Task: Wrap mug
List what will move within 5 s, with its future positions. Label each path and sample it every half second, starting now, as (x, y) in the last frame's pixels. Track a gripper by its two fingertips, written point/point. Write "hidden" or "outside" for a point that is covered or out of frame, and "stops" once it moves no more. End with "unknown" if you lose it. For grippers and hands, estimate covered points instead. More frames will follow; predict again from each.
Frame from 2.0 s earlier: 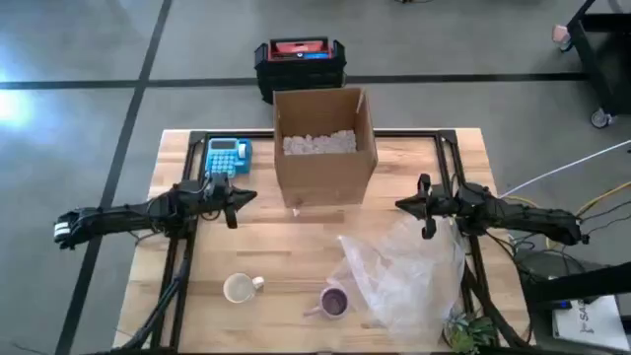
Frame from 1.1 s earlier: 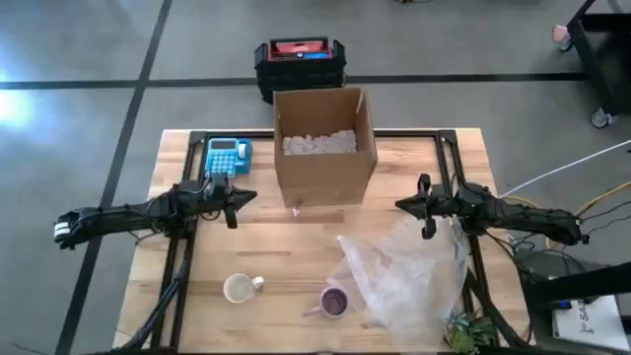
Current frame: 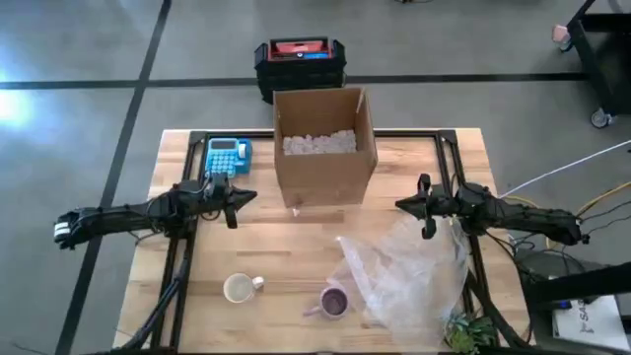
clear bubble wrap: (405, 276) (405, 276) (405, 276) (405, 276) (407, 276) (408, 275) (408, 275) (408, 275) (394, 259) (378, 256) (369, 252)
left gripper: (257, 195)/(257, 192) (257, 195)/(257, 192) (257, 195)/(257, 192) (258, 194)/(258, 191) (266, 196)/(266, 193) (273, 198)/(273, 195) (276, 200)/(276, 197) (277, 201)/(277, 198) (276, 191)/(276, 188) (288, 191)/(288, 186) (300, 198)/(297, 185)
right gripper: (395, 202)/(395, 205) (395, 202)/(395, 205) (396, 201)/(396, 204) (398, 200)/(397, 205) (399, 210)/(396, 222) (401, 220)/(396, 238) (400, 230)/(396, 245) (397, 240)/(397, 244) (380, 201)/(380, 204) (350, 229)/(350, 232) (316, 230)/(316, 233)

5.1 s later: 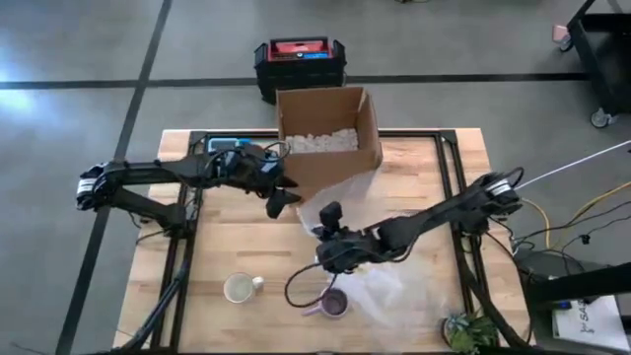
clear bubble wrap: (367, 251) (365, 250) (364, 249) (353, 248) (334, 249) (326, 250) (321, 251) (318, 251) (319, 251) (320, 246) (321, 244)
left gripper: (302, 199)/(299, 184) (303, 205)/(300, 193) (305, 211)/(305, 208) (287, 203)/(287, 200) (254, 205)/(254, 202) (241, 213)/(241, 210) (232, 223)/(233, 219) (237, 225)/(236, 219) (255, 220)/(250, 208) (246, 228)/(246, 220) (244, 232)/(245, 226)
right gripper: (311, 230)/(311, 233) (306, 232)/(306, 235) (305, 235)/(305, 238) (323, 225)/(323, 242) (359, 240)/(359, 255) (366, 242)/(367, 257) (366, 242)/(369, 257) (376, 244)/(378, 255) (398, 251)/(398, 255) (410, 261)/(410, 265) (412, 258)/(411, 265)

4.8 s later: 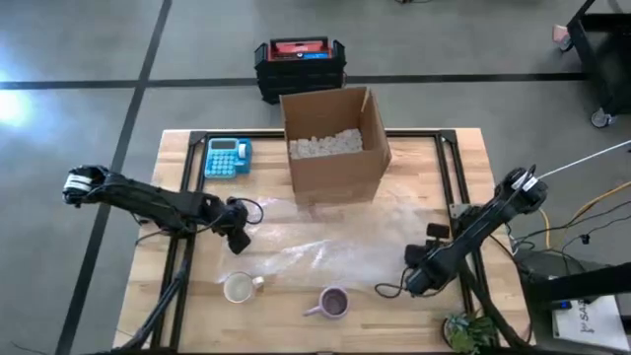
purple mug: (332, 303) (332, 303) (332, 303) (332, 303) hidden hidden hidden (313, 244) stops
left gripper: (242, 233)/(243, 227) (248, 230)/(248, 226) (258, 228)/(257, 224) (264, 225)/(263, 217) (264, 225)/(263, 218) (264, 226)/(263, 219) (265, 226)/(263, 219) (266, 228)/(264, 220) (269, 230)/(268, 223) (274, 231)/(272, 224) (278, 232)/(276, 226)
right gripper: (417, 266)/(417, 270) (404, 247)/(401, 258) (349, 263)/(350, 282) (331, 278)/(331, 293) (326, 258)/(325, 269) (321, 238)/(320, 244) (325, 232)/(321, 249) (353, 234)/(347, 255) (403, 252)/(396, 272) (401, 255)/(396, 268) (399, 258)/(396, 263)

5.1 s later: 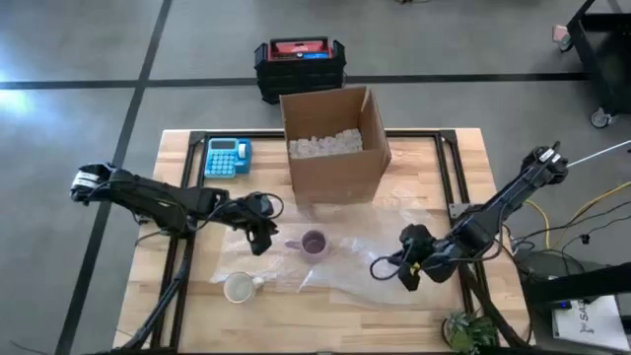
left gripper: (279, 233)/(277, 226) (281, 232)/(279, 226) (291, 232)/(289, 226) (304, 236)/(304, 230) (310, 238)/(310, 232) (314, 239)/(313, 235) stops
right gripper: (398, 258)/(396, 262) (364, 242)/(362, 246) (326, 237)/(326, 241) (315, 239)/(315, 243) (316, 239)/(316, 244) (335, 232)/(334, 241) (333, 234)/(332, 243) (324, 239)/(324, 245) (317, 243)/(317, 247) stops

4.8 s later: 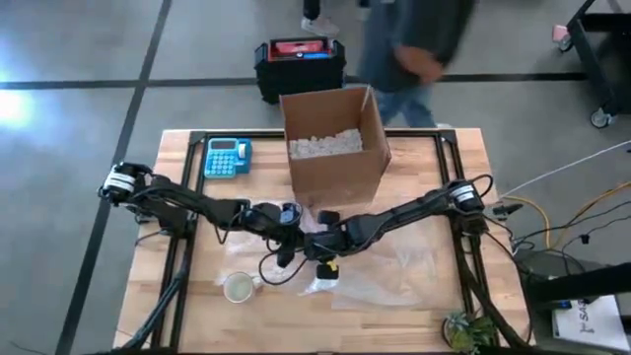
left gripper: (312, 243)/(312, 238) (313, 243)/(313, 238) (314, 244)/(314, 239) (312, 244)/(312, 239) (313, 244)/(313, 239) (314, 244)/(314, 239) (314, 244)/(314, 239) (314, 244)/(314, 239) (302, 242)/(302, 237) (274, 238)/(274, 233) (246, 235)/(246, 230)
right gripper: (315, 247)/(315, 250) (316, 247)/(316, 250) (314, 243)/(314, 247) (317, 247)/(317, 251) (319, 243)/(319, 247) (319, 240)/(319, 244) (317, 242)/(317, 246) (317, 244)/(317, 248) (321, 242)/(321, 246) (333, 239)/(333, 243) (344, 236)/(344, 241)

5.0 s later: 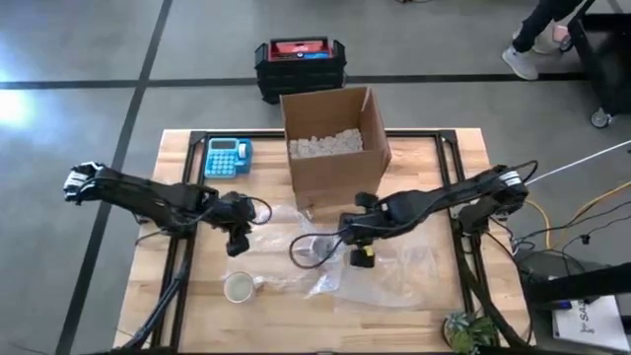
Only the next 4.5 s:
clear bubble wrap: (325, 251) (331, 251) (337, 251) (343, 252) (349, 253) stops
left gripper: (246, 235)/(246, 230) (256, 232)/(257, 228) (266, 230)/(267, 226) (287, 235)/(288, 231) (310, 242)/(311, 238) (323, 247)/(324, 243) stops
right gripper: (344, 236)/(344, 241) (345, 238)/(345, 243) (347, 241)/(346, 246) (341, 241)/(341, 246) (334, 240)/(334, 244) (329, 240)/(329, 244) (327, 242)/(327, 246) stops

